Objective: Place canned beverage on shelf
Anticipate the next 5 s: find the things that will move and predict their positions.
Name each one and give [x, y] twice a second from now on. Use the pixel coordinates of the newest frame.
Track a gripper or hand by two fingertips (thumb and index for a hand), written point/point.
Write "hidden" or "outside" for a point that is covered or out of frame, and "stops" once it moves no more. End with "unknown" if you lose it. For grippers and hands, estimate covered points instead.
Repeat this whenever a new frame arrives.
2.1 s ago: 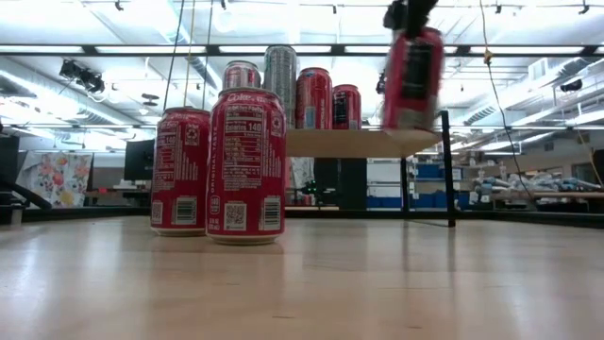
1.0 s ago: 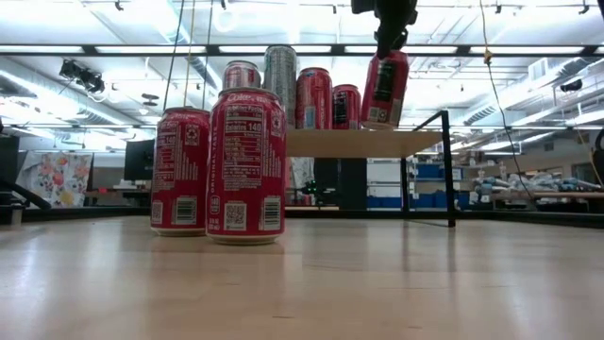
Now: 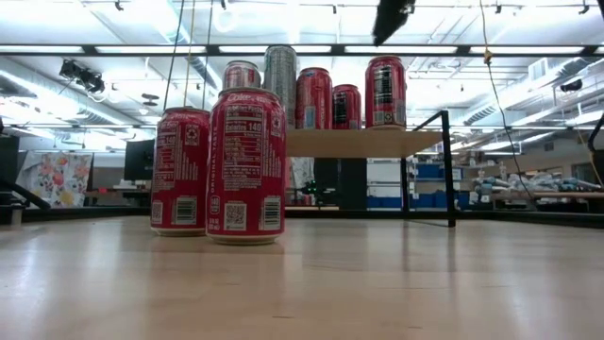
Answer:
red can with black label: [386, 94] [386, 94] [386, 94] [362, 96] [352, 96] [349, 98] stops
robot's right gripper: [372, 37]/[372, 48] [415, 38]/[413, 51] [409, 82]/[410, 93] [377, 89]/[380, 96] [370, 95]/[374, 103] [356, 89]/[363, 98] [355, 96]/[363, 103] [359, 79]/[365, 87] outside/[344, 11] outside/[298, 2] [238, 1]/[249, 38]

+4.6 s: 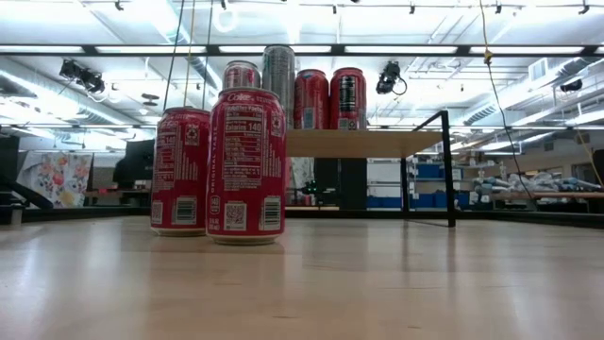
red Coca-Cola can: [246, 166] [246, 166] [246, 166] [248, 167] [277, 157] [344, 116] [396, 67] [393, 86] [385, 104] [381, 109] [383, 109]
robot's right gripper: outside/[284, 1] [237, 3]/[251, 46] [232, 65]/[251, 95] [231, 118]/[252, 137] [237, 141]/[256, 156] [332, 90]/[340, 106] [379, 41]/[387, 58] [380, 74]/[386, 81] [371, 93]/[376, 102] [368, 104]/[373, 113] [374, 105]/[381, 116]

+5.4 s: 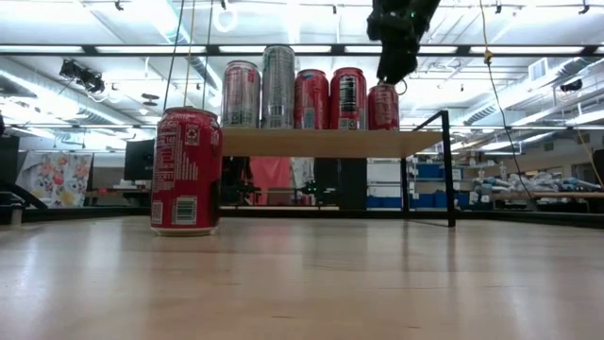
red Coca-Cola can: [186, 172] [186, 172] [186, 172] [191, 172] [218, 173] [263, 174] [314, 173] [327, 173] [330, 173] [344, 143] [366, 104]
robot's left gripper: outside [177, 5]/outside [117, 98]/[109, 80] [141, 169]/[134, 162] [178, 162]/[173, 154] [226, 169]/[227, 159] [274, 163]/[279, 149] [266, 157]/[271, 143] [232, 135]/[233, 121] [232, 127]/[235, 108] [242, 95]/[246, 72]
robot's right gripper: [377, 78]/[383, 91] [376, 32]/[381, 48] outside/[354, 5] outside/[356, 35] [329, 25]/[334, 68] [321, 62]/[326, 96] [301, 67]/[307, 97] [296, 103]/[302, 126] [302, 138]/[307, 153] [312, 136]/[311, 155] [348, 52]/[341, 77]

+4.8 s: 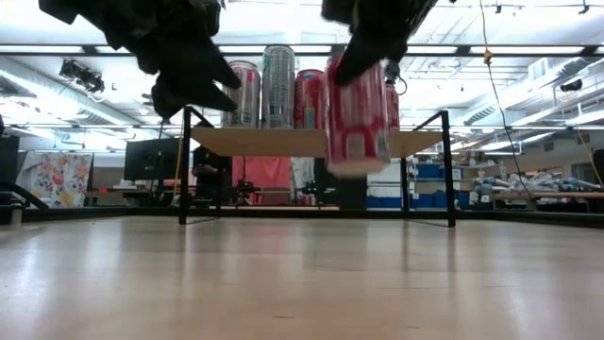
red Coca-Cola can: [357, 113] [381, 90] [398, 83] [399, 96] stops
robot's left gripper: [234, 108]/[237, 87] [250, 86]/[253, 60] [253, 91]/[258, 67] [258, 99]/[265, 78] [258, 99]/[265, 78] [257, 81]/[262, 58] [269, 39]/[273, 13] [254, 5]/outside outside outside outside
robot's right gripper: [333, 87]/[327, 111] [366, 44]/[362, 64] [383, 61]/[381, 77] [383, 84]/[381, 96] [382, 89]/[382, 103] [385, 69]/[388, 83] [371, 33]/[377, 51] [336, 18]/[344, 37] [304, 35]/[310, 50] [303, 58]/[308, 73] [304, 53]/[308, 70]

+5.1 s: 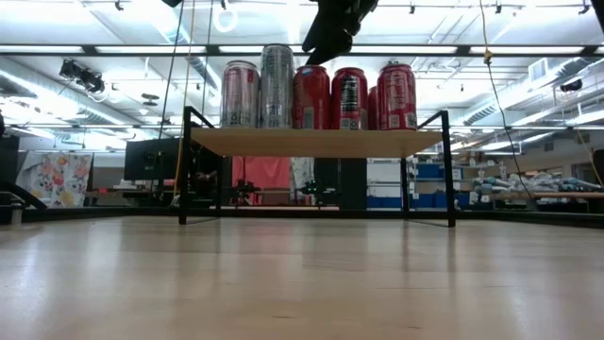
robot's left gripper: outside outside outside outside outside outside outside outside stops
robot's right gripper: [305, 53]/[309, 70] [306, 57]/[311, 72] [306, 55]/[313, 70] [303, 67]/[310, 81] [303, 65]/[310, 79] [301, 52]/[307, 67] [338, 42]/[343, 58] [377, 34]/[375, 51] [397, 31]/[392, 49] [411, 15]/[406, 38] [408, 74]/[405, 85]

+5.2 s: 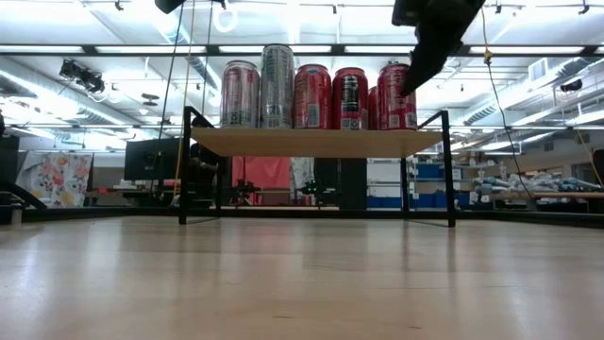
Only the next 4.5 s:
human hand: outside outside outside outside outside outside outside [90, 206]/[88, 213] outside [346, 209]/[343, 215]
robot's left gripper: [224, 1]/outside [224, 1]/outside [224, 1]/outside [212, 48]/[217, 35] [241, 79]/[249, 75] [255, 97]/[265, 99] [253, 105]/[264, 107] [250, 108]/[261, 110] [260, 105]/[271, 104] [275, 105]/[287, 103]
robot's right gripper: [406, 85]/[403, 95] [401, 98]/[401, 106] [399, 93]/[400, 103] [388, 58]/[391, 72] [385, 52]/[390, 67] [381, 47]/[386, 64] [376, 42]/[382, 60] [376, 42]/[382, 60] [376, 42]/[382, 60] [373, 38]/[379, 56]

